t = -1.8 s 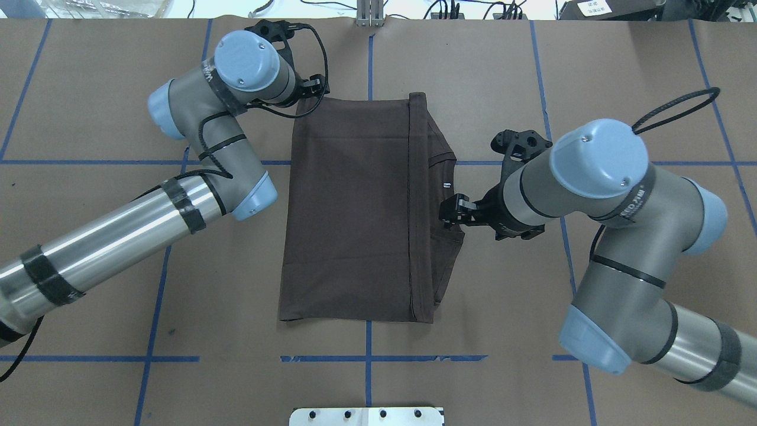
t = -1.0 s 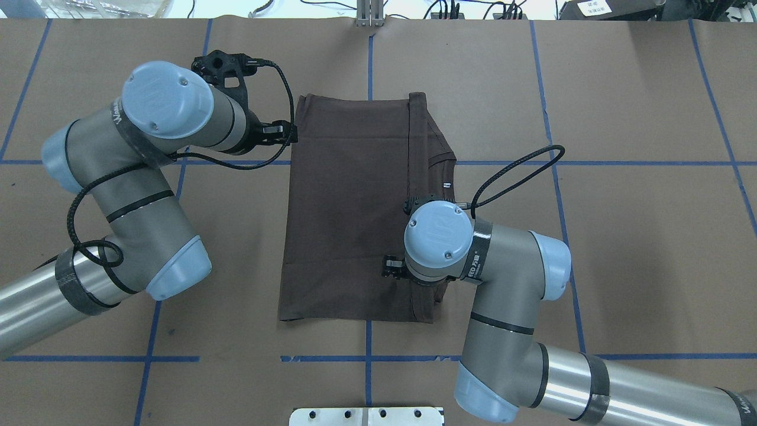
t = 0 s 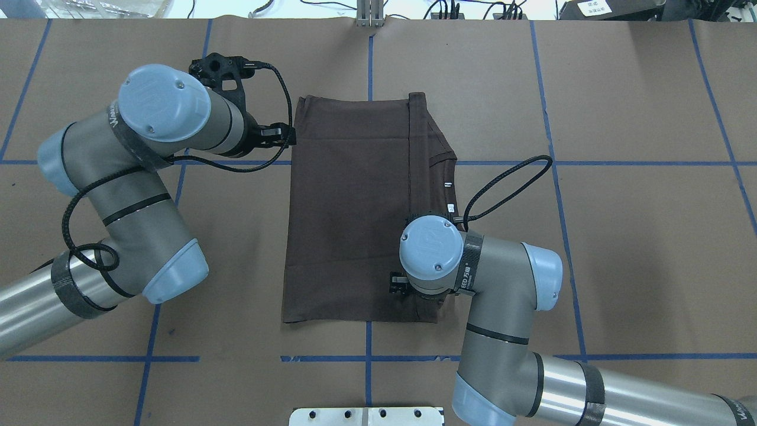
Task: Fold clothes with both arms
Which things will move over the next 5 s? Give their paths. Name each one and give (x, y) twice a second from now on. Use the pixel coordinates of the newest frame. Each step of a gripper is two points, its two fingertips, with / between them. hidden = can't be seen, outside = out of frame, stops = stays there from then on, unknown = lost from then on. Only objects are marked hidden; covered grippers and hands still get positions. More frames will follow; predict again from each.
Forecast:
robot's left gripper: (238, 145)/(285, 142) (238, 145)/(285, 142) (238, 146)/(285, 143) (238, 146)/(285, 142) (238, 146)/(285, 142) (239, 146)/(286, 143) (242, 149)/(289, 146) (245, 151)/(292, 147) (246, 166)/(293, 160) (262, 269)/(306, 249) (280, 322)/(320, 298)
robot's right gripper: (410, 291)/(454, 291) (415, 291)/(460, 290) (416, 291)/(461, 290) (413, 291)/(458, 290) (416, 292)/(461, 291) (422, 288)/(466, 286) (440, 288)/(485, 286) (472, 290)/(518, 289) (458, 260)/(506, 259) (428, 250)/(478, 249) (423, 248)/(474, 248)

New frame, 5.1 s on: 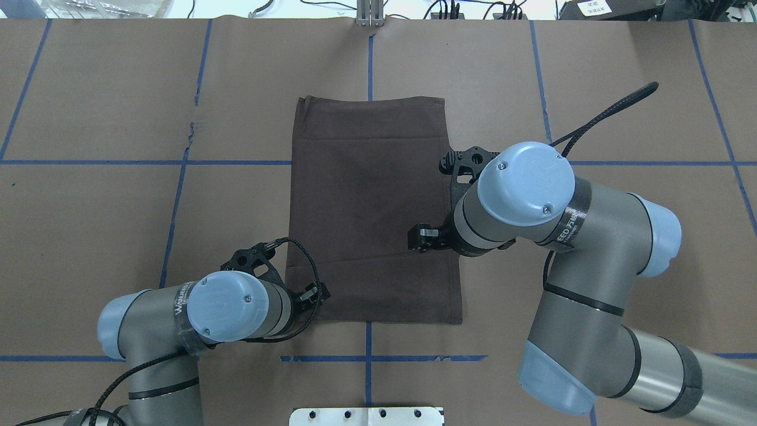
robot's left gripper: (280, 324)/(319, 300) (280, 321)/(315, 300) (288, 316)/(311, 302) (301, 310)/(302, 309) (298, 310)/(299, 310) (298, 310)/(299, 309) (298, 308)/(299, 308) stops
robot's right gripper: (423, 248)/(474, 248) (424, 246)/(475, 246) (425, 244)/(476, 245) (426, 247)/(476, 248) (414, 274)/(463, 289) (405, 288)/(444, 317) (410, 290)/(445, 322) (413, 296)/(448, 327) (414, 302)/(449, 332) (416, 304)/(441, 326) (424, 309)/(425, 309)

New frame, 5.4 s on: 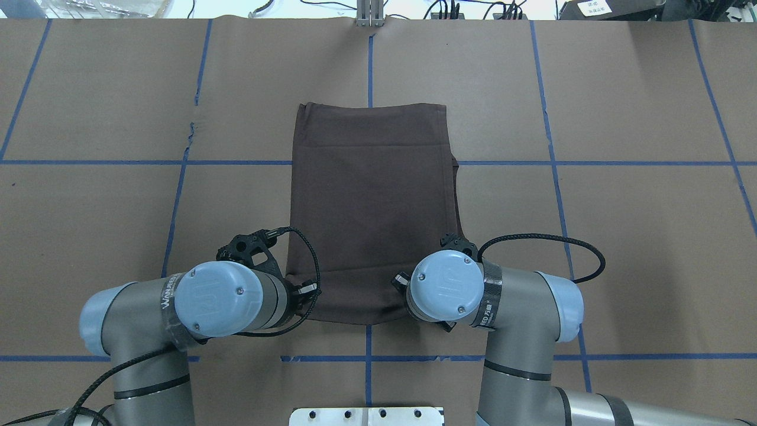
dark brown shirt: (374, 215) (366, 225) (358, 234) (352, 237) (353, 222) (352, 215) stops
robot's left gripper: (297, 303)/(298, 303) (294, 322)/(295, 321) (287, 369)/(288, 368) (282, 316)/(283, 315) (280, 217)/(281, 217) (280, 192)/(281, 191) (272, 168)/(280, 164) (229, 100)/(266, 88) (157, 60)/(202, 54) outside/(3, 51) outside
robot's right gripper: (418, 305)/(419, 305) (414, 310)/(415, 310) (410, 336)/(411, 337) (408, 273)/(409, 274) (386, 205)/(387, 206) (390, 188)/(391, 188) (382, 155)/(396, 166) (408, 83)/(439, 108) (506, 43)/(546, 61) (695, 72)/(741, 72) outside

